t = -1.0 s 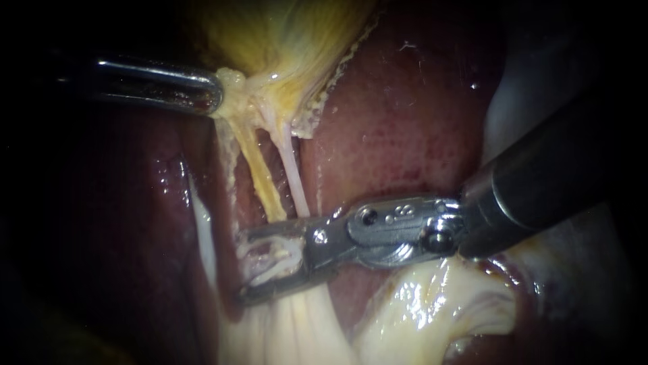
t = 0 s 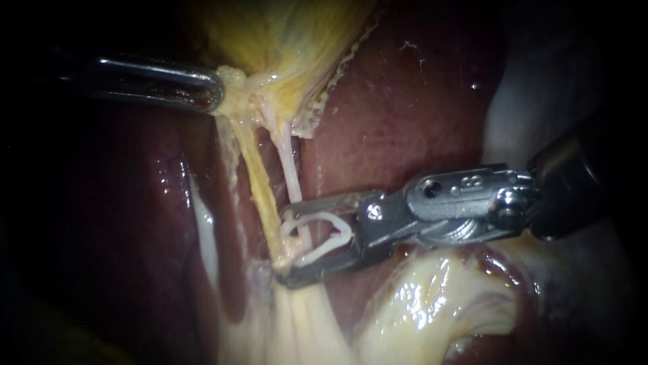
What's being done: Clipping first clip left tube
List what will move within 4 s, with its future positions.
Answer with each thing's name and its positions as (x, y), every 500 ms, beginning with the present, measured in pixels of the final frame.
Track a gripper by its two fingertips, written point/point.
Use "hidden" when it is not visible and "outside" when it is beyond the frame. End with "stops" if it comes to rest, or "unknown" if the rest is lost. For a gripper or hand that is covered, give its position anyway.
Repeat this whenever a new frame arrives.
white surgical clip: (318, 236) (323, 214) (334, 213) (335, 228) (318, 222) (305, 217) (279, 237) (271, 248) (263, 259)
right gripper: (283, 213)/(279, 280) (294, 192)/(287, 250) (302, 191)/(296, 251) (297, 206)/(295, 273) (285, 202)/(283, 264) (274, 199)/(270, 256) (246, 223)/(246, 276) (236, 240)/(235, 280) (227, 258)/(224, 283)

